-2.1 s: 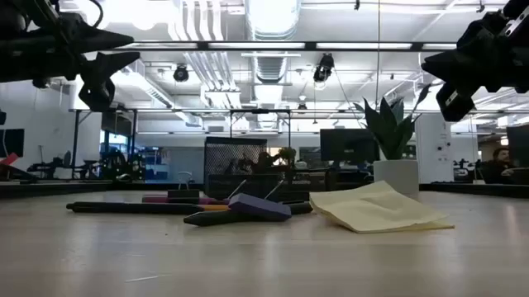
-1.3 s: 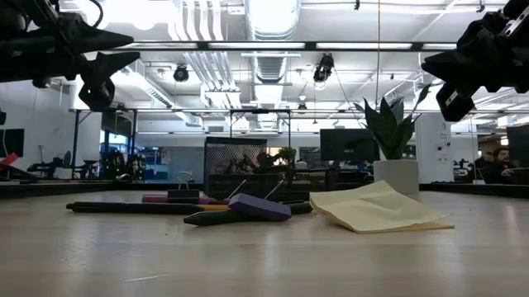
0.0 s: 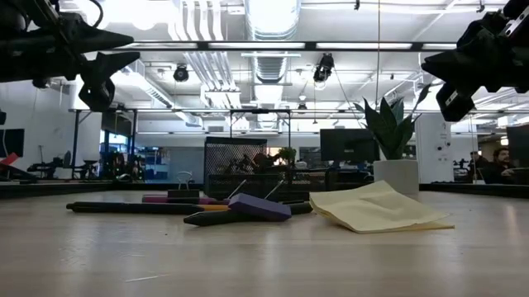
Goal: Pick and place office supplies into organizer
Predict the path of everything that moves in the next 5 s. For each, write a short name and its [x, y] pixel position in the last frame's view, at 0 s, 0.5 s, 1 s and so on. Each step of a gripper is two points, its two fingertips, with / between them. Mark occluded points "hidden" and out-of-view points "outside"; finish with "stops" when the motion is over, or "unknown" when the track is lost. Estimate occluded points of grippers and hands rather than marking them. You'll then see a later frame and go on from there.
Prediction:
robot's left gripper: [135, 59]/[130, 48] [135, 59]/[130, 48] [136, 59]/[131, 49] [135, 41]/[131, 32] [124, 9]/outside outside [143, 25]/[138, 13] [149, 41]/[145, 28] [149, 54]/[146, 41] stops
robot's right gripper: [425, 64]/[423, 66] [424, 55]/[423, 57] [410, 56]/[409, 59] [410, 51]/[409, 53] [409, 31]/[409, 33] [408, 17]/[407, 21] [376, 85]/[383, 96] [339, 135]/[355, 151] [281, 152]/[298, 169] [267, 166]/[284, 178] [256, 185]/[273, 196]

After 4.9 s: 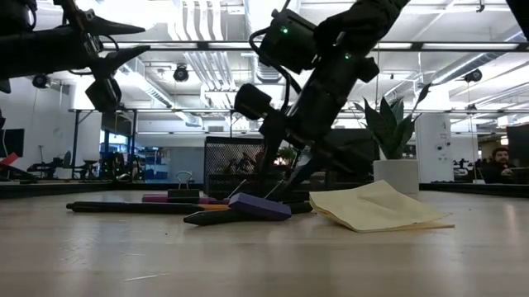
black binder clip: [283, 195] [283, 195] [283, 195] [277, 192] [235, 147] [226, 181] [225, 187] stops
black binder clip: [241, 195] [241, 195] [241, 195] [241, 195] [241, 195] [241, 195] [241, 195] [241, 195] [241, 195] [243, 191] [247, 157]
robot's right gripper: [257, 187]/[275, 197] [270, 192]/[288, 202] [272, 194]/[286, 201] [271, 188]/[275, 190] [240, 132]/[241, 132] [225, 148]/[231, 152] [241, 150]/[267, 163] [227, 184]/[254, 197] [229, 188]/[251, 199] [240, 178]/[241, 178] [249, 136]/[249, 136]

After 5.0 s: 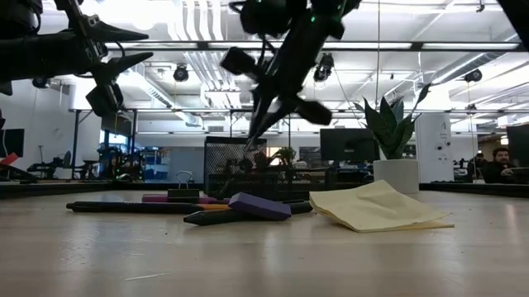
black binder clip: [247, 157] [255, 186] [256, 187] [256, 187] [256, 187] hidden [256, 187] stops
purple eraser: [260, 206] [260, 206] [260, 206] [260, 206] [260, 206] [260, 206] [273, 207] [271, 205] [260, 189] [248, 173] [243, 167]
black pen: [246, 214] [246, 214] [246, 214] [246, 214] [246, 214] [246, 214] [255, 213] stops
robot's left gripper: [150, 59]/[147, 46] [150, 60]/[147, 47] [151, 63]/[149, 50] [150, 61]/[147, 48] [153, 70]/[150, 57] [154, 81]/[152, 68] [155, 82]/[153, 70] [156, 87]/[154, 74] [155, 79]/[153, 66] [155, 76]/[153, 64] [158, 83]/[157, 70]
robot's right gripper: [249, 136]/[249, 136] [239, 146]/[247, 151] [330, 132]/[336, 137] [308, 148]/[295, 149] [293, 183]/[279, 181] [246, 201]/[240, 195] [264, 211]/[259, 204] [263, 211]/[262, 208] [252, 126]/[254, 126] [253, 118]/[255, 119] [254, 134]/[256, 134]

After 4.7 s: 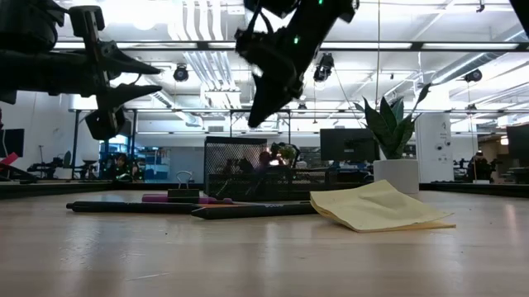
black binder clip: [184, 192] [184, 192] [184, 192] [184, 192] [184, 192] [184, 192] [184, 192] [184, 192] [178, 178] [186, 147] [219, 128]
purple-handled scissors: [208, 200] [208, 200] [208, 200] [208, 200] [208, 200] [208, 200] [208, 200] [208, 200] [212, 197] [222, 188] [223, 187]
robot's right gripper: [251, 127]/[252, 127] [258, 137]/[259, 137] [233, 132]/[225, 130] [189, 152]/[192, 154] [181, 165]/[186, 163] [183, 172]/[187, 171] [183, 178]/[187, 177] [178, 182]/[181, 181] [186, 185]/[186, 185] [196, 145]/[196, 145] [236, 116]/[236, 116]

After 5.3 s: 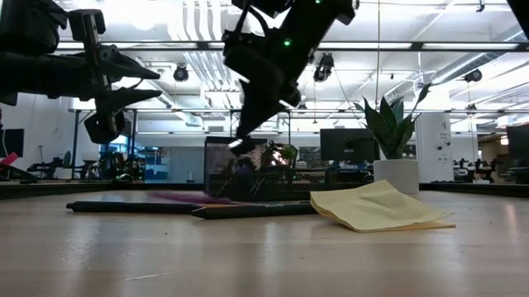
black binder clip: [241, 145] [243, 156] [249, 170] [254, 175] stops
purple-handled scissors: [210, 200] [205, 200] [205, 200] [205, 200] [205, 200] [205, 200] [204, 200] [210, 200] [220, 200] [224, 172] [218, 103]
robot's left gripper: [157, 85]/[155, 72] [157, 86]/[155, 73] [158, 91]/[156, 79] [158, 92]/[158, 80] [158, 92]/[158, 80] [158, 92]/[158, 79] [158, 92]/[157, 80] [158, 93]/[157, 81] [158, 93]/[157, 81] [159, 89]/[158, 77] [157, 48]/[153, 35]
robot's right gripper: [239, 134]/[239, 134] [239, 147]/[239, 147] [252, 166]/[252, 166] [257, 173]/[263, 172] [235, 162]/[241, 165] [198, 163]/[202, 163] [160, 185]/[171, 186] [160, 201]/[170, 200] [188, 217]/[190, 216] [184, 178]/[186, 178] [190, 93]/[193, 94]

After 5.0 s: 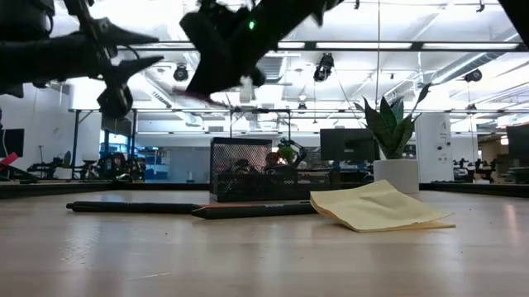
purple-handled scissors: [218, 103] [226, 51] [215, 85] [240, 118] [249, 132] [247, 134] [234, 144] [223, 138] stops
robot's left gripper: [157, 48]/[153, 35] [150, 24]/[145, 11] [139, 4]/outside outside outside outside [137, 3]/outside outside [138, 5]/outside [147, 17]/[141, 4] [154, 30]/[149, 16]
robot's right gripper: [190, 93]/[193, 94] [208, 32]/[211, 33] [204, 58]/[208, 60] [228, 89]/[232, 90] [233, 103]/[238, 103] [230, 106]/[235, 107] [217, 120]/[231, 118] [212, 96]/[229, 95] [251, 168]/[260, 170] [338, 175]/[359, 177] [339, 204]/[362, 205]

